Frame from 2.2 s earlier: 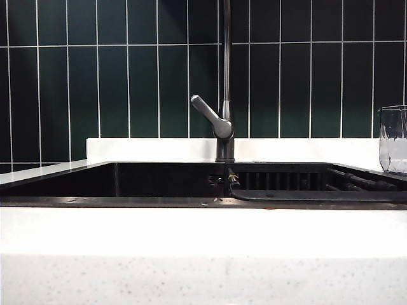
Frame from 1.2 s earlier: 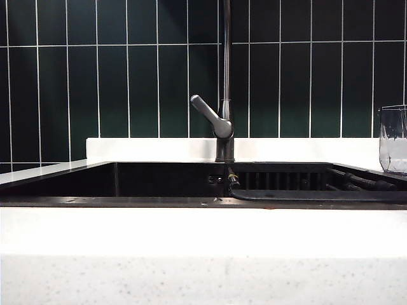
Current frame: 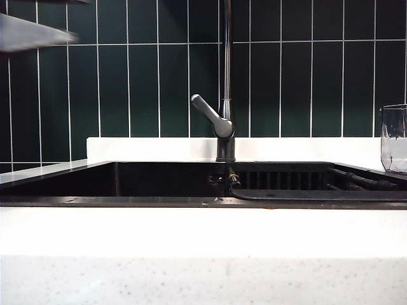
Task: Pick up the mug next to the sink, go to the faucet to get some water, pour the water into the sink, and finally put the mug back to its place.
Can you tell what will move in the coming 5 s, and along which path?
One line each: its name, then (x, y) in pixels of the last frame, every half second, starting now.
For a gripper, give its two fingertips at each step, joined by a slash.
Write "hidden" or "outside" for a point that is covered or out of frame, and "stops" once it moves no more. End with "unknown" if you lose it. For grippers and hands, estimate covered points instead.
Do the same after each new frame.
clear glass mug: (399, 140) (399, 140) (399, 140) (399, 140) (399, 140) (399, 140) (399, 140) (399, 140) (401, 139) (400, 121) (357, 92)
robot's left gripper: (78, 32)/outside (146, 21)/outside (137, 72)/(147, 55) (149, 63)/(157, 47) (150, 62)/(158, 47) (150, 62)/(158, 48) (150, 62)/(158, 48) (152, 74)/(160, 62) (165, 87)/(172, 76) (174, 102)/(180, 88) (188, 111)/(195, 98)
robot's right gripper: outside outside outside outside outside outside outside outside outside outside (365, 95)/(366, 96)

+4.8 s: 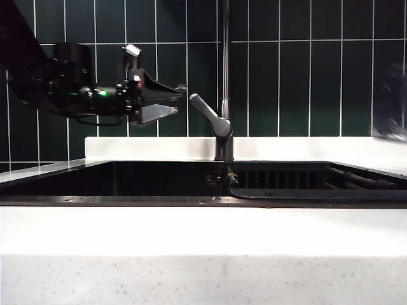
clear glass mug: (396, 102) (317, 82) (264, 47) (227, 39) (226, 39) (226, 38) (221, 21) (212, 22) (213, 19) stops
robot's left gripper: (179, 109)/(185, 96) (193, 114)/(200, 102) (196, 114)/(200, 102) (200, 107)/(203, 100) (191, 117)/(195, 109) (195, 100)/(200, 94) (201, 103)/(203, 96) (204, 103)/(207, 96) (204, 105)/(207, 98) (206, 107)/(207, 101) (206, 107)/(204, 101)
robot's right gripper: outside (317, 96)/(318, 96) (256, 59)/(257, 59) (229, 60)/(229, 61) (228, 60)/(229, 61) (227, 59)/(228, 59) (223, 34)/(224, 35) (213, 37)/(213, 38) (216, 27)/(217, 27) stops

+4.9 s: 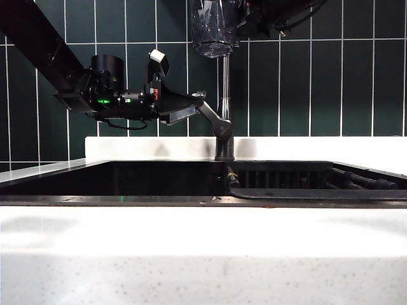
clear glass mug: (214, 18) (214, 19) (216, 20) (215, 21) (215, 22) (216, 23) (216, 26) (216, 27) (219, 32) (223, 46) (229, 35)
robot's left gripper: (205, 107)/(205, 101) (208, 107)/(207, 101) (204, 110)/(210, 104) (204, 110)/(210, 105) (198, 110)/(210, 105) (197, 106)/(207, 102) (199, 104)/(205, 99) (185, 94)/(187, 88) (170, 102)/(170, 102) (165, 87)/(165, 87) (168, 60)/(168, 60)
robot's right gripper: (216, 30)/(217, 30) (216, 31)/(217, 31) (218, 32)/(218, 32) (218, 33)/(218, 33) (218, 34)/(218, 35) (218, 36)/(218, 36) (218, 38)/(218, 38) (218, 40)/(218, 40) (221, 46)/(222, 46) (225, 59)/(225, 59) (230, 47)/(230, 47)

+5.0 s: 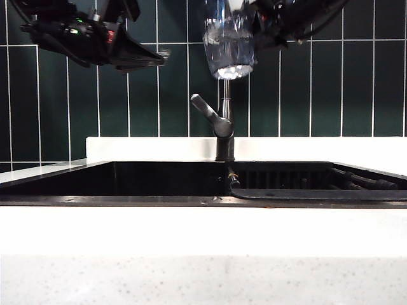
clear glass mug: (229, 35) (234, 18) (241, 22) (259, 44) (291, 83) (321, 112) (333, 115) (339, 108) (344, 98) (346, 90) (320, 86)
robot's left gripper: (169, 61)/(169, 61) (174, 119)/(174, 119) (156, 102)/(156, 102) (142, 60)/(142, 60) (131, 21)/(131, 21) (135, 12)/(135, 12) (136, 20)/(136, 20) outside outside outside outside
robot's right gripper: (230, 47)/(230, 47) (238, 23)/(239, 23) (246, 30)/(246, 30) (256, 50)/(256, 50) (298, 80)/(298, 80) (317, 95)/(317, 94) (311, 92)/(311, 92) (318, 80)/(318, 80) (305, 75)/(305, 74) (304, 66)/(304, 65) (299, 60)/(299, 59)

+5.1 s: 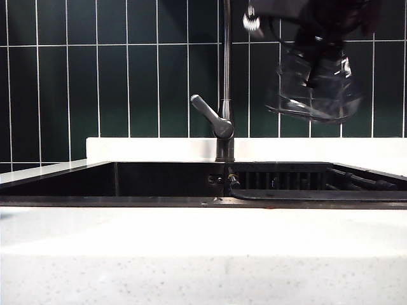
clear glass mug: (313, 85) (311, 64) (312, 44) (375, 57) (389, 86) (393, 117) (399, 132) (399, 136) (400, 138) stops
robot's left gripper: outside outside outside (57, 34)/(57, 34) (60, 52)/(60, 52) (61, 46)/(61, 46) (62, 49)/(62, 49) (62, 50)/(62, 50) (62, 51)/(62, 51) (62, 51)/(62, 51) (63, 58)/(63, 58)
robot's right gripper: (298, 60)/(298, 60) (281, 55)/(281, 55) (338, 33)/(339, 32) (398, 50)/(399, 50) outside outside outside outside outside outside outside

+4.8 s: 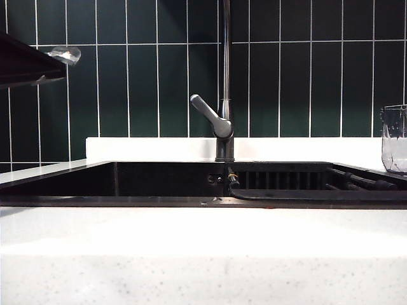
robot's left gripper: (63, 57)/(63, 57) (63, 58)/(63, 58) (63, 58)/(63, 58) (63, 43)/(63, 43) (55, 36)/(55, 36) (44, 51)/(44, 51) (48, 67)/(48, 67) (46, 45)/(46, 45) (46, 44)/(46, 44) (24, 32)/(24, 32) outside

